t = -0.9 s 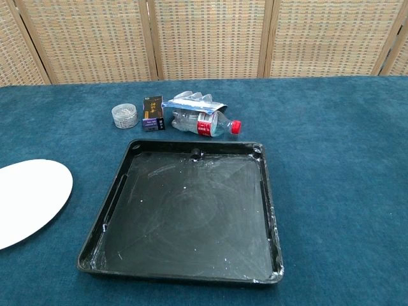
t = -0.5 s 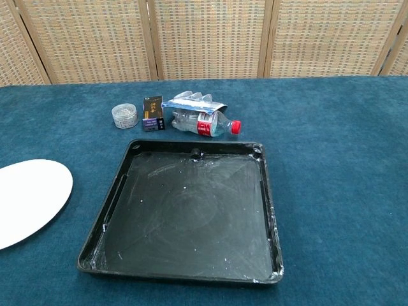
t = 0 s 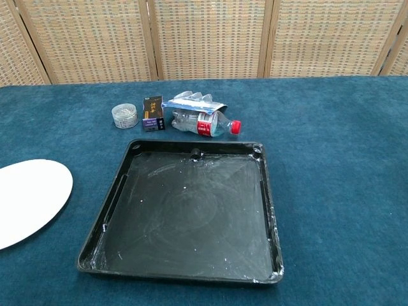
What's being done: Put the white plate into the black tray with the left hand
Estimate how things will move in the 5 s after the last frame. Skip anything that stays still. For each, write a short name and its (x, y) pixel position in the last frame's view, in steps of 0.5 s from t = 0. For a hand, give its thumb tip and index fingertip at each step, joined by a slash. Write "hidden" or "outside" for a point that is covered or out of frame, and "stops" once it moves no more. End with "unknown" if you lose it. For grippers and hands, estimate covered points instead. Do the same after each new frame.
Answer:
white round plate: (6, 206) (6, 206) (6, 206) (6, 206) (7, 199) (10, 186) (9, 175) (8, 118) (117, 105) (176, 175) (196, 198)
silver and black robot hand: outside outside outside outside outside outside outside outside (73, 119)/(73, 110) (136, 186)/(141, 180) (153, 212)/(168, 191)

